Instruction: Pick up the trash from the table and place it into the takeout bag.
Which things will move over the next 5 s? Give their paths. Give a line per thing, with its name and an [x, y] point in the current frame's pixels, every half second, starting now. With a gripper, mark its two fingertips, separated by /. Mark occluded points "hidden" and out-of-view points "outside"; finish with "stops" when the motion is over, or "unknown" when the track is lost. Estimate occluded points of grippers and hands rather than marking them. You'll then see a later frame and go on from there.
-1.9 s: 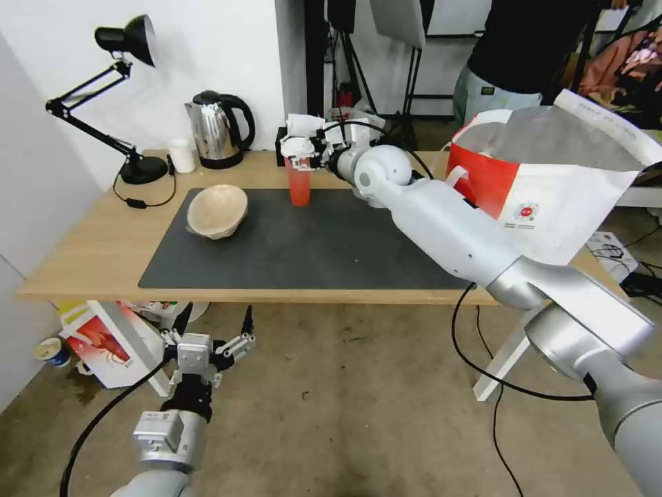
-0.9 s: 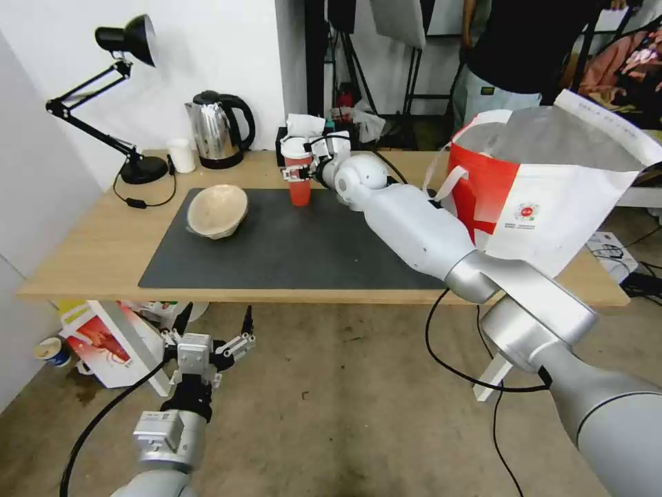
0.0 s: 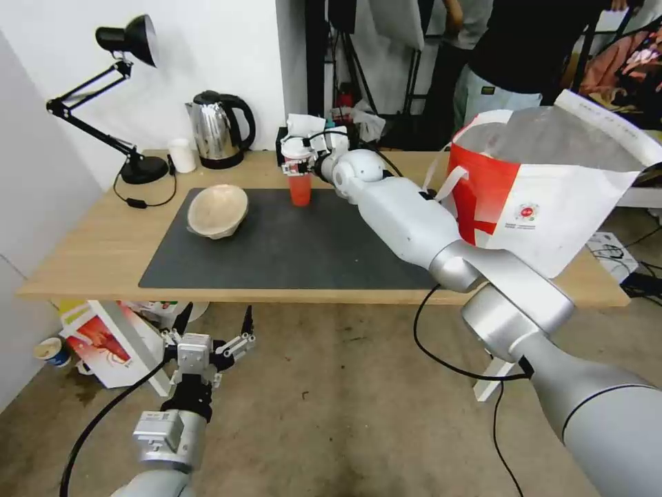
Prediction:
red drink cup with white lid: [299, 173] [299, 173] [299, 173] [299, 173] [300, 172] [300, 172] [320, 125] [340, 79] [376, 49] [435, 43] [480, 57]
robot's right gripper: [313, 159]/[281, 166] [315, 164]/[283, 170] [318, 166]/[287, 172] [314, 167]/[283, 173] [305, 165]/[288, 169] [304, 166]/[297, 167] [312, 137]/[309, 137] [335, 71]/[332, 72] [376, 27]/[373, 28] [441, 30]/[438, 31] [489, 46]/[486, 47]

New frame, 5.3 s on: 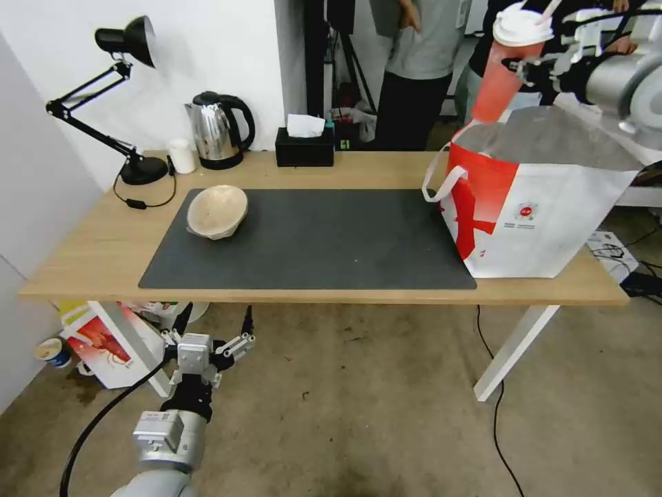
red drink cup with white lid: [507, 65] [539, 81] [553, 97] [567, 114] [559, 123] [553, 120] [547, 131] [523, 146] [508, 164] [495, 184] [495, 184]
robot's right gripper: [512, 62]/[509, 62] [539, 75]/[535, 75] [564, 98]/[560, 98] [569, 112]/[566, 112] [562, 116]/[558, 117] [556, 112]/[553, 112] [566, 117]/[544, 121] [594, 118]/[543, 128] [606, 117]/[551, 130] [608, 118]/[552, 132] [607, 92]/[551, 101]

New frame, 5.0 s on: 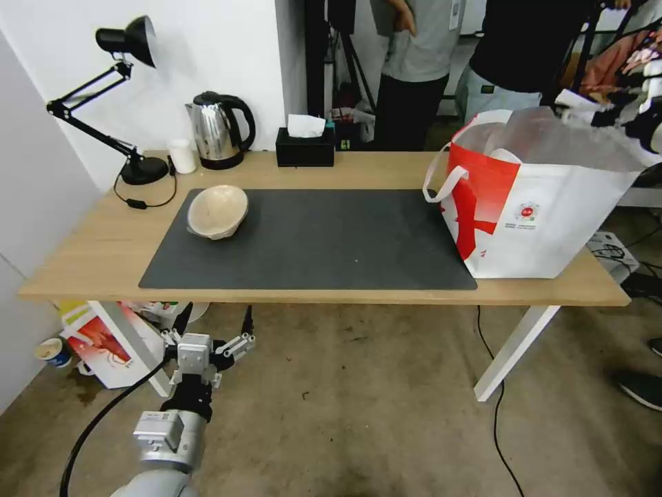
robot's right gripper: [607, 92]/[551, 101] [619, 20]/[557, 18] [578, 73]/[509, 75] [540, 149]/[472, 155] [527, 207]/[457, 213] [527, 236]/[457, 240] [509, 288]/[443, 288] [500, 328]/[439, 324] [489, 332]/[430, 329] [494, 321]/[434, 318] [494, 320]/[435, 316]

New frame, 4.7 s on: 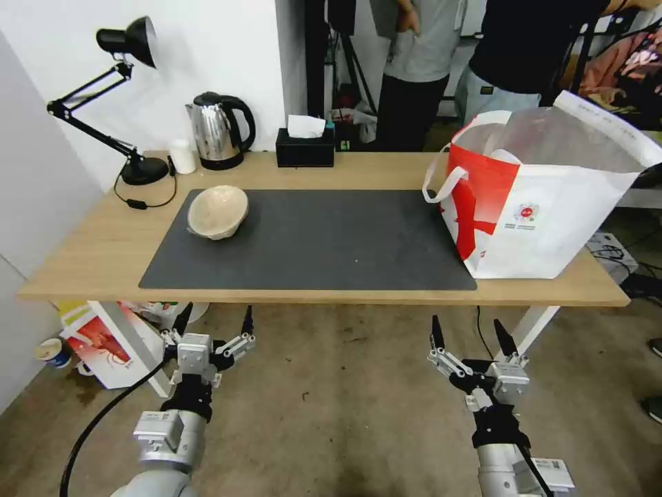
robot's left gripper: [193, 305]/[249, 308] [193, 306]/[249, 308] [193, 306]/[249, 308] [193, 306]/[249, 308] [193, 306]/[249, 308] [193, 306]/[249, 308] [196, 302]/[250, 298] [211, 298]/[258, 285] [247, 291]/[281, 269] [256, 289]/[285, 264] [203, 254]/[224, 222]

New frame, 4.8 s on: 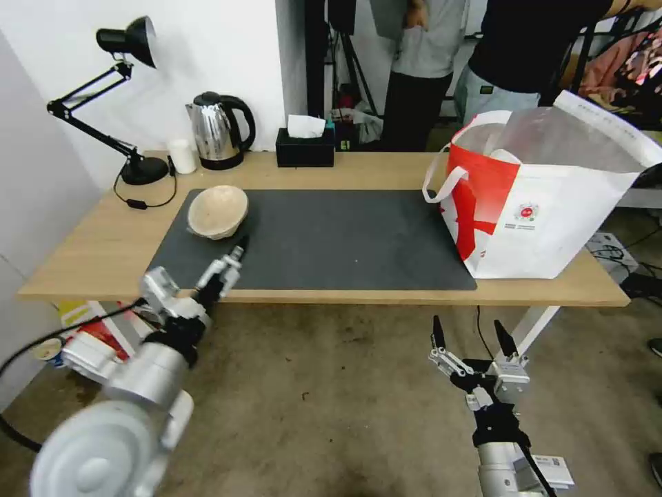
robot's left gripper: [223, 268]/[246, 238] [194, 249]/[213, 215] [153, 231]/[165, 191] [173, 224]/[185, 185] [196, 228]/[212, 192] [198, 235]/[218, 201] [195, 240]/[216, 206] [186, 235]/[207, 201] [192, 233]/[214, 201] stops

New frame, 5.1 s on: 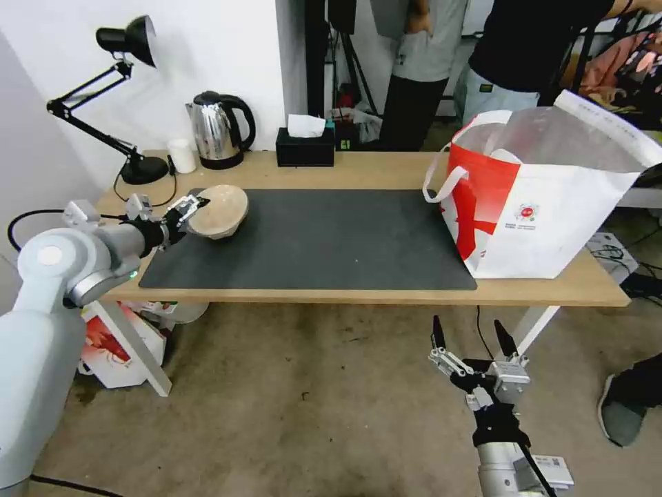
beige paper bowl: [217, 212] [217, 212] [217, 212] [217, 212] [217, 212] [217, 212] [217, 212] [217, 212] [225, 208] [226, 192] [226, 174]
robot's left gripper: [189, 232]/[212, 201] [183, 236]/[206, 205] [187, 235]/[210, 205] [189, 235]/[211, 205] [193, 240]/[215, 210] [196, 240]/[217, 211] [203, 239]/[224, 209] [210, 238]/[229, 209] [214, 232]/[224, 218] [213, 227]/[214, 225] [211, 220]/[212, 218]

